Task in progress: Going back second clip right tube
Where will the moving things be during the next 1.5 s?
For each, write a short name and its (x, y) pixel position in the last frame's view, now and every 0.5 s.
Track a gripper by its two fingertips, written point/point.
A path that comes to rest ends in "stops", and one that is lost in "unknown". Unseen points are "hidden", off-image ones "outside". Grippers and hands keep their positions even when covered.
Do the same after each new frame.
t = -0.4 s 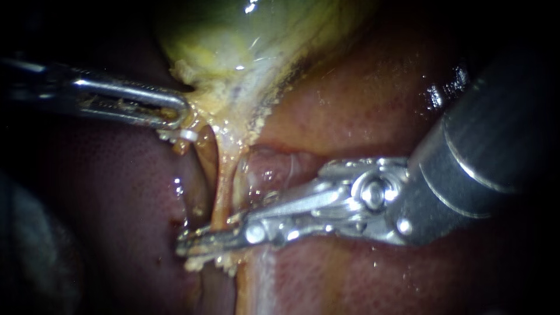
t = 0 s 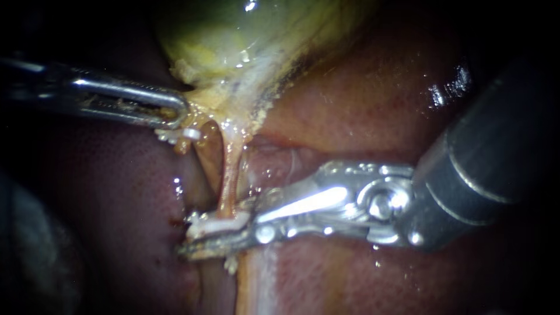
white surgical clip: (218, 225) (239, 204) (240, 209) (242, 214)
thin tissue tube: (234, 219) (244, 216) stops
right gripper: (190, 217)/(178, 251) (213, 192)/(200, 238) (260, 176)/(254, 228) (308, 159)/(308, 218)

